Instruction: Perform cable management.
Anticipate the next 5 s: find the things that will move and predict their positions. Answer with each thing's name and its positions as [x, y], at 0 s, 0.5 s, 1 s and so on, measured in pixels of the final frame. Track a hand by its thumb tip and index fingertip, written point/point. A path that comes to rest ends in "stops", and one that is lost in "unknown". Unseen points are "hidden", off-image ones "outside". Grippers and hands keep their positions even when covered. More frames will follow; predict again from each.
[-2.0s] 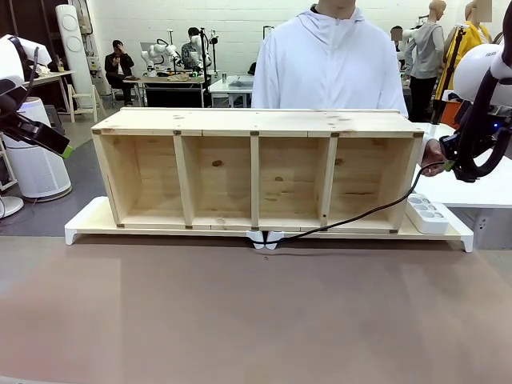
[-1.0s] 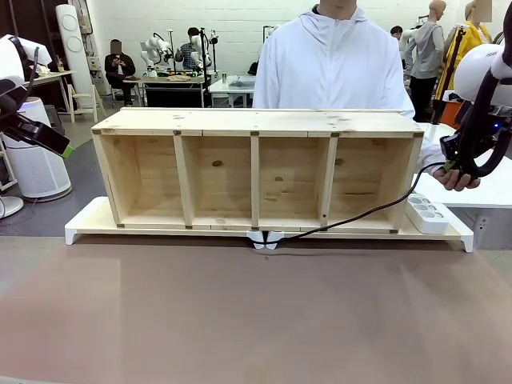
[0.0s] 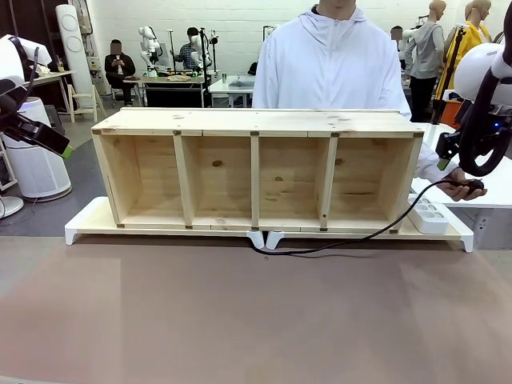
black power cable: [378, 233] [382, 240] [377, 247] [380, 248] [382, 248] [385, 257] [388, 275] [398, 279] [388, 267] [385, 268] [382, 268]
human hand: [476, 178]/[486, 191] [476, 184]/[487, 194] [462, 178]/[466, 188] [478, 190]/[483, 196] [494, 202]/[499, 204] [501, 206]/[509, 208] [496, 199]/[508, 204] [488, 193]/[499, 197] [482, 179]/[492, 185] [447, 185]/[456, 193] [412, 192]/[420, 201]

